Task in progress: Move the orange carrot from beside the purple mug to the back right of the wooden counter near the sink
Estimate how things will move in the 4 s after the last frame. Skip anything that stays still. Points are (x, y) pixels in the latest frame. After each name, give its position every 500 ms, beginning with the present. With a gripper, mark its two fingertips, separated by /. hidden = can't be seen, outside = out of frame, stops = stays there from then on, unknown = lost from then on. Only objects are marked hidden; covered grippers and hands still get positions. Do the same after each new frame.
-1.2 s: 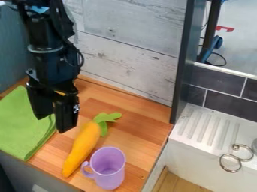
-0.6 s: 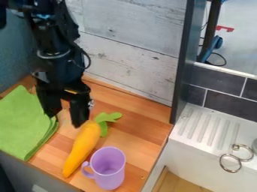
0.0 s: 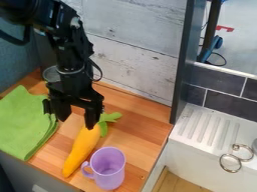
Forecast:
orange plush carrot: (87, 142) (83, 141) (78, 140) (91, 122) (114, 94) (143, 111) (145, 122) (144, 125) (143, 125)
black robot gripper: (64, 120)/(89, 128) (67, 127)/(89, 135) (70, 134)/(88, 142) (86, 119)/(103, 126) (110, 89)/(128, 96) (137, 108)/(155, 113) (140, 119)/(158, 125) (137, 122)/(156, 128) (131, 122)/(153, 127)

